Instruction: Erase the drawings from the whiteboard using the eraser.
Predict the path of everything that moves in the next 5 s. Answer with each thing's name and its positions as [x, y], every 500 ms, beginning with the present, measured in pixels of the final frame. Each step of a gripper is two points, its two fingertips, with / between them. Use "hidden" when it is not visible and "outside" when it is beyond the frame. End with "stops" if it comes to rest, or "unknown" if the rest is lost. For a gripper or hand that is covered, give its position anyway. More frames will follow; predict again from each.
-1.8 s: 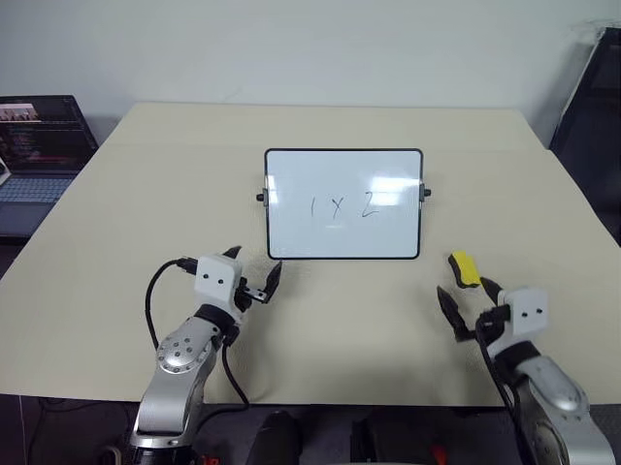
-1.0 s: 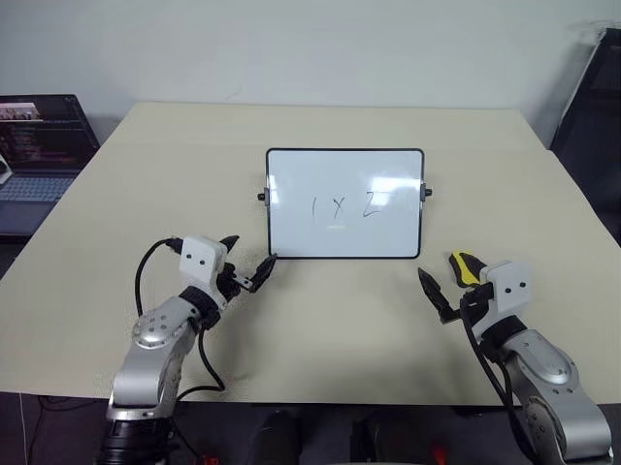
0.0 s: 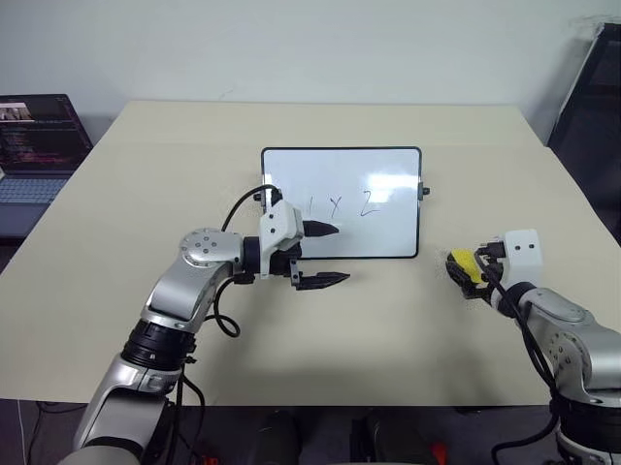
yellow and black eraser: [464, 268] [466, 267] [469, 265] [458, 260] [406, 246] [344, 216] [310, 188] [316, 209] [320, 202] [333, 213] [349, 228]
left gripper: [340, 231]/[350, 275] [335, 228]/[348, 270] [331, 225]/[347, 265] [308, 224]/[330, 259] [274, 225]/[304, 252] [256, 230]/[288, 253] [250, 222]/[283, 243] [259, 222]/[291, 244] [255, 233]/[285, 256] [257, 233]/[287, 256] [261, 229]/[291, 252]
right gripper: [445, 262]/[475, 250] [448, 259]/[473, 249] [451, 256]/[471, 248] [439, 249]/[458, 244] [384, 240]/[405, 234] [325, 216]/[344, 204] [296, 191]/[313, 179] [304, 213]/[319, 201] [309, 207]/[322, 194] [318, 217]/[334, 204] [329, 230]/[347, 217]

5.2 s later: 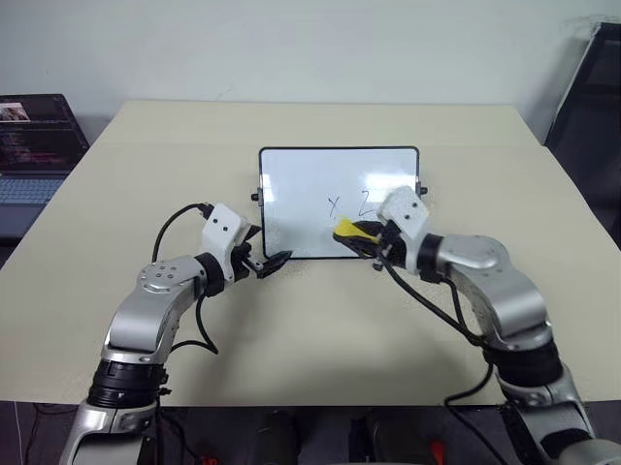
yellow and black eraser: [355, 234] [382, 239] [348, 204] [341, 182] [328, 215] [341, 200] [330, 227] [343, 206] [345, 222] [374, 216] [400, 234]
left gripper: [262, 228]/[293, 251] [271, 218]/[301, 240] [268, 225]/[299, 246] [268, 224]/[299, 246] [268, 223]/[299, 245] [269, 222]/[300, 245] [270, 221]/[301, 244] [271, 222]/[302, 245] [272, 223]/[302, 246] [280, 210]/[311, 234] [289, 202]/[320, 228]
right gripper: [333, 235]/[352, 223] [361, 236]/[380, 227] [328, 201]/[346, 191] [326, 183]/[343, 171] [314, 218]/[330, 204] [327, 201]/[342, 189] [316, 230]/[331, 216] [328, 208]/[344, 196] [330, 223]/[346, 212] [353, 211]/[374, 205] [380, 228]/[401, 222]

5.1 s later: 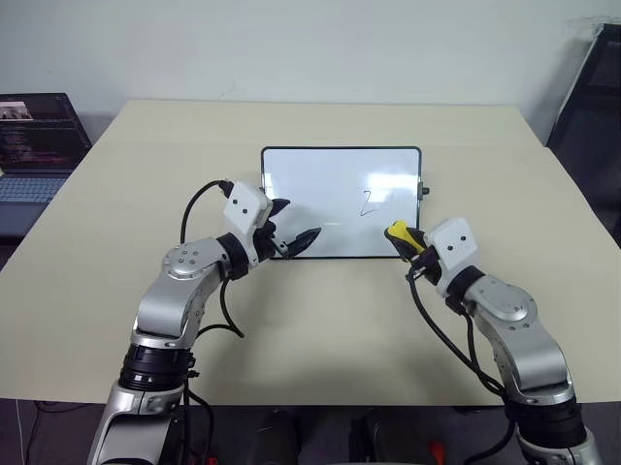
yellow and black eraser: [405, 239] [399, 207] [374, 198] [365, 228] [376, 195] [369, 201] [388, 213] [387, 212] [383, 216] [371, 228] [390, 228]
left gripper: [290, 201]/[321, 228] [294, 208]/[324, 235] [286, 216]/[315, 243] [286, 217]/[314, 245] [286, 218]/[315, 245] [286, 220]/[315, 247] [287, 220]/[317, 247] [289, 221]/[318, 248] [290, 222]/[319, 249] [292, 224]/[321, 250] [301, 219]/[329, 247]
right gripper: [385, 233]/[406, 228] [379, 202]/[401, 196] [358, 196]/[376, 186] [350, 229]/[367, 217] [361, 192]/[378, 183] [353, 198]/[372, 189] [373, 210]/[391, 201] [373, 210]/[390, 201] [368, 215]/[385, 205] [356, 227]/[373, 217] [372, 225]/[391, 217]

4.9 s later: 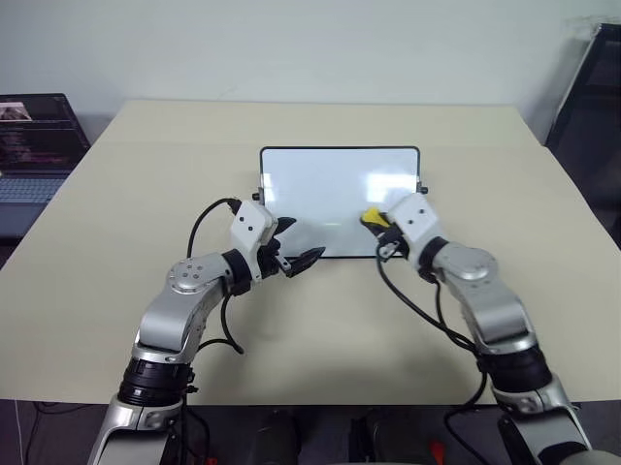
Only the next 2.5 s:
yellow and black eraser: [378, 223] [440, 253] [461, 266] stops
left gripper: [297, 220]/[326, 247] [355, 230]/[374, 268] [407, 248]/[415, 295] [401, 247]/[411, 292] [340, 232]/[365, 263] [250, 245]/[290, 255]
right gripper: [361, 221]/[379, 212] [423, 247]/[444, 242] [445, 255]/[466, 250] [446, 244]/[474, 238] [428, 233]/[473, 222] [410, 265]/[456, 248]

